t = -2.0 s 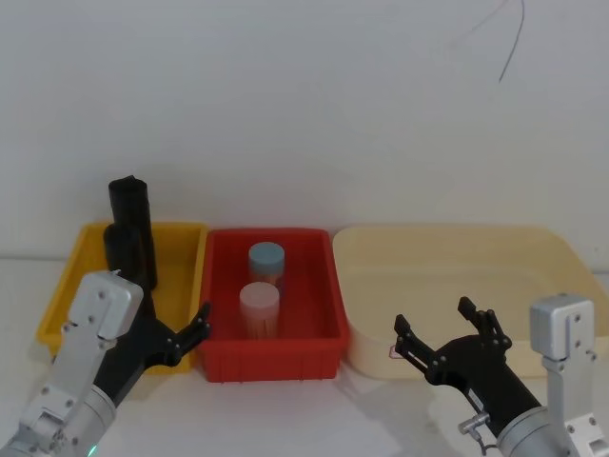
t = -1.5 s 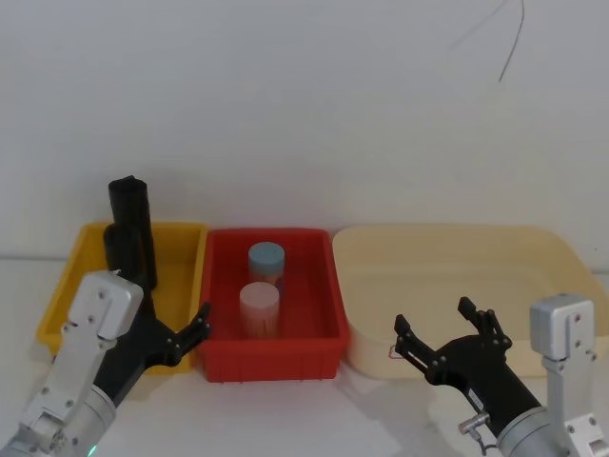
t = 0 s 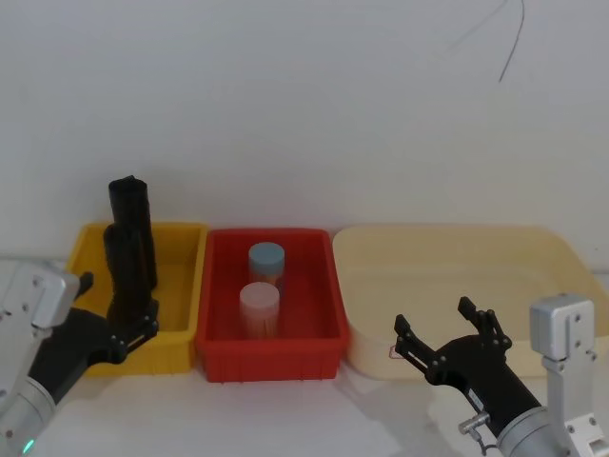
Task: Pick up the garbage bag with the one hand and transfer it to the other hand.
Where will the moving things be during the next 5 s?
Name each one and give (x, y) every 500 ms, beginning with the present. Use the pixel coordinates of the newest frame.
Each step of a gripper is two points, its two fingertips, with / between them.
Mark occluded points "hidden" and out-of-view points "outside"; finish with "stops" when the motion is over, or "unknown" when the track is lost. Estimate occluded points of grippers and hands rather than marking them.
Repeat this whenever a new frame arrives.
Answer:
black garbage bag roll: (128, 283) (128, 283) (128, 283) (128, 283) (128, 283) (128, 282) (132, 265) (149, 226) (185, 202) (227, 204) (254, 212)
robot's left gripper: (92, 274)/(154, 304) (78, 263)/(140, 285) (85, 257)/(145, 277) (92, 246)/(152, 265) (106, 232)/(157, 249) (119, 232)/(150, 242) (127, 216)/(151, 225) (145, 166)/(167, 175) (185, 141)/(205, 153) (232, 144)/(251, 158) (261, 152)/(280, 166)
robot's right gripper: (400, 321)/(461, 302) (400, 321)/(461, 302) (400, 321)/(461, 302) (400, 321)/(461, 303) (400, 321)/(461, 302) (400, 321)/(461, 303) (390, 324)/(449, 300) (370, 334)/(423, 297) (352, 352)/(397, 302) (355, 335)/(402, 288) (343, 325)/(390, 281)

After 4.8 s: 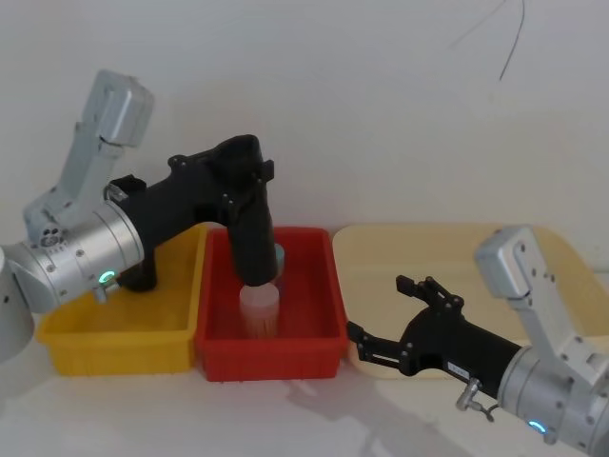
black garbage bag roll: (248, 210) (263, 214) (278, 217) (288, 219) (290, 220) (289, 222) (293, 222) (297, 223) stops
robot's left gripper: (253, 151)/(272, 165) (274, 155)/(293, 168) (286, 157)/(305, 170) (291, 159)/(312, 172) (293, 160)/(313, 173) (289, 164)/(309, 177) (295, 161)/(315, 173) (302, 164)/(322, 176) (307, 169)/(327, 181) stops
robot's right gripper: (350, 329)/(398, 283) (331, 316)/(378, 272) (306, 299)/(354, 256) (280, 294)/(329, 253) (270, 284)/(320, 247) (277, 273)/(327, 241) (267, 269)/(317, 238) (254, 256)/(304, 225) (253, 245)/(297, 218) (260, 237)/(287, 221) (260, 237)/(287, 220)

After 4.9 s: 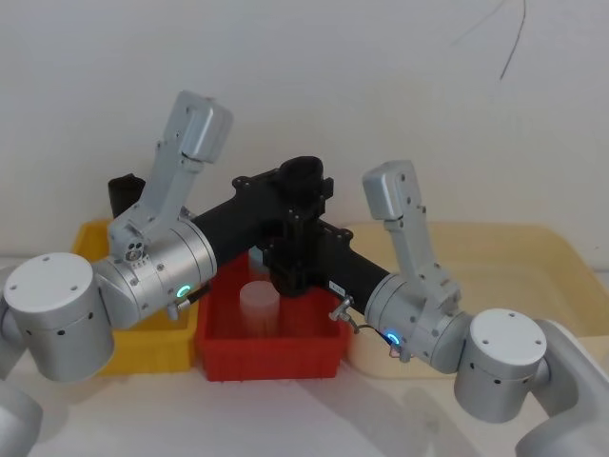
black garbage bag roll: (296, 227) (312, 224) (329, 222) (351, 216) (395, 204) (418, 217) (420, 224) (420, 234) (384, 292) (401, 293) (401, 293)
robot's left gripper: (310, 171)/(330, 183) (304, 167)/(339, 188) (292, 158)/(345, 189) (276, 138)/(329, 167) (223, 132)/(280, 158) (159, 156)/(219, 177) (108, 200)/(169, 215) (92, 222)/(153, 234) (87, 228)/(149, 240) stops
robot's right gripper: (260, 237)/(287, 220) (263, 238)/(290, 222) (280, 241)/(307, 225) (323, 224)/(350, 210) (371, 213)/(398, 198) (391, 235)/(417, 217) (392, 236)/(418, 217) (397, 226)/(432, 203) (394, 227)/(442, 197) (387, 232)/(433, 200) (344, 263)/(383, 224)

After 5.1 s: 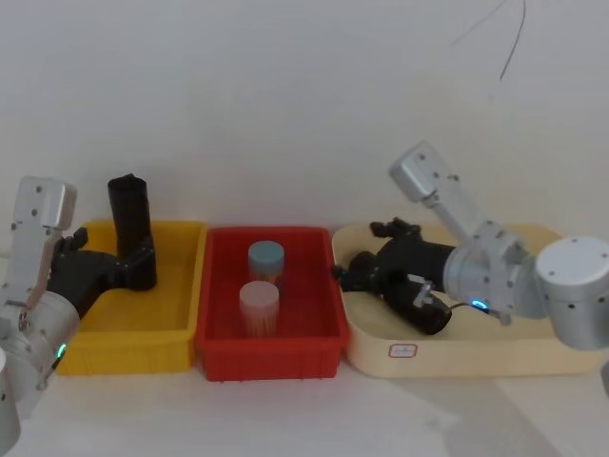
pink-lidded toothpick jar: (260, 310) (260, 310) (260, 310) (260, 310) (260, 310) (260, 310) (261, 310) (263, 308) (265, 304) (270, 289) (297, 232)
robot's right gripper: (332, 272)/(369, 231) (275, 302)/(305, 257) (250, 300)/(280, 257) (257, 291)/(289, 249) (253, 296)/(284, 256) (243, 296)/(275, 259) (242, 303)/(274, 268) (246, 316)/(277, 281) (251, 315)/(272, 290) (251, 296)/(273, 273) (282, 224)/(308, 203)

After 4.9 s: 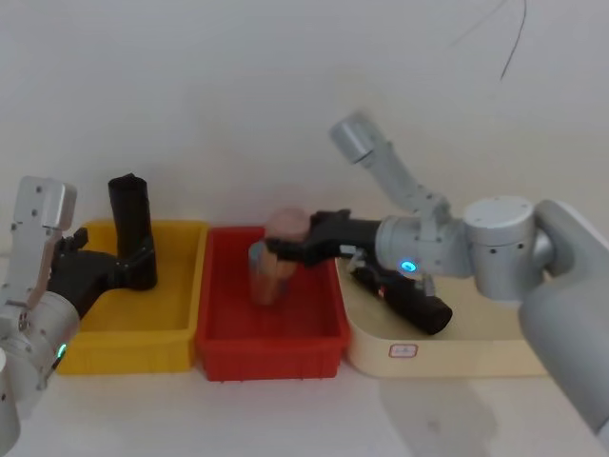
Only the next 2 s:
pink-lidded toothpick jar: (283, 244) (354, 186) (415, 284) (391, 328) (383, 327)
robot's right gripper: (271, 240)/(296, 219) (340, 186)/(370, 168) (410, 214)/(449, 195) (431, 228)/(480, 205) (407, 238)/(458, 216)

